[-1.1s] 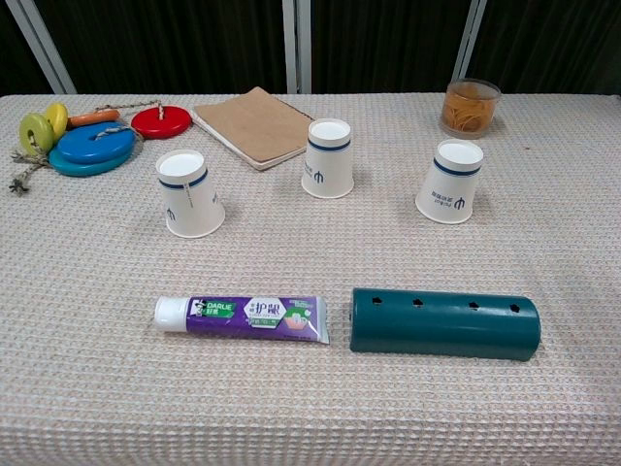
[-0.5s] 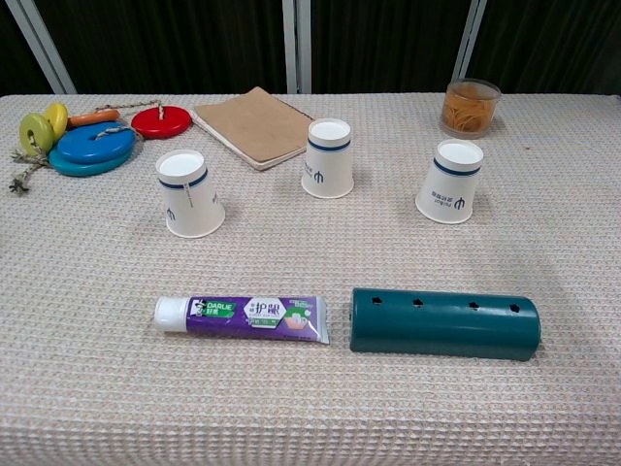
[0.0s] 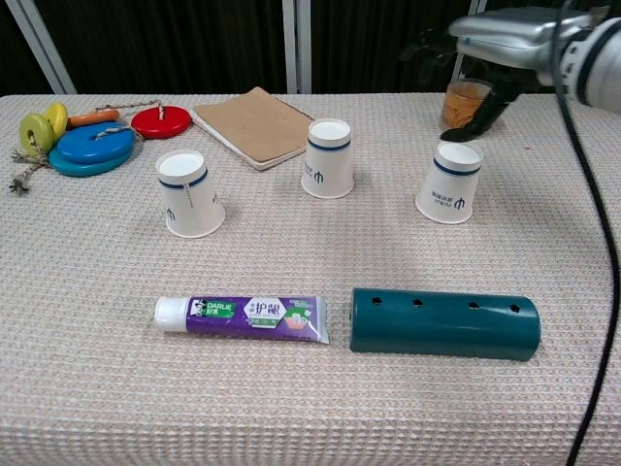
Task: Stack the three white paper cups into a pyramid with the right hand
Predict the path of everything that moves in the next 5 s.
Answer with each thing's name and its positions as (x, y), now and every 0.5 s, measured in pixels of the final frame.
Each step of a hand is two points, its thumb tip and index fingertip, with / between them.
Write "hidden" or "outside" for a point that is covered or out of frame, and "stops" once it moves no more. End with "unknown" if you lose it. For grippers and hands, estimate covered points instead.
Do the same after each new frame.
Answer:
white paper cup with blue stripe: (328, 159) (328, 159) (316, 161) (272, 180) (256, 193) stops
white paper cup with blue stripe: (451, 183) (451, 183) (451, 183) (451, 183) (451, 183) (451, 183) (451, 183) (451, 183) (451, 183) (391, 132) (235, 117)
right robot hand: (442, 137)/(401, 57) (352, 152)/(319, 101) (327, 158)/(303, 119) (284, 177)/(255, 136) (266, 190)/(237, 150) (268, 192)/(225, 142) (395, 164)/(343, 88) (474, 158)/(431, 89) (470, 182)/(440, 143) (411, 130)/(381, 85) (246, 111)/(213, 64)

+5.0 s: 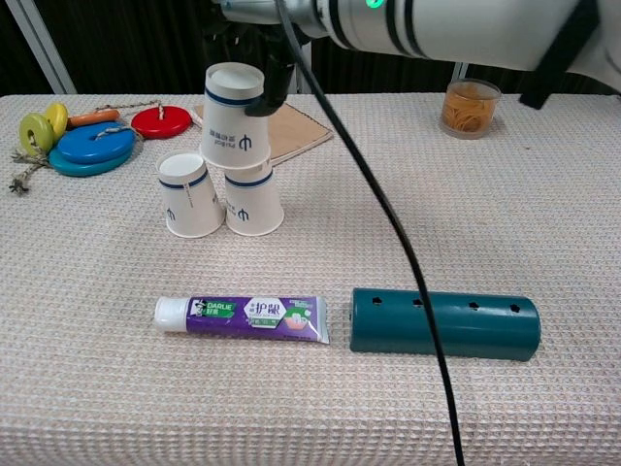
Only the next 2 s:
white paper cup with blue stripe: (235, 117) (206, 127) (206, 128) (200, 129) (199, 127)
right robot hand: (246, 111)/(213, 64) (214, 120)/(179, 76) (212, 121)/(177, 78) (206, 123)/(161, 71) (265, 97)/(217, 26)

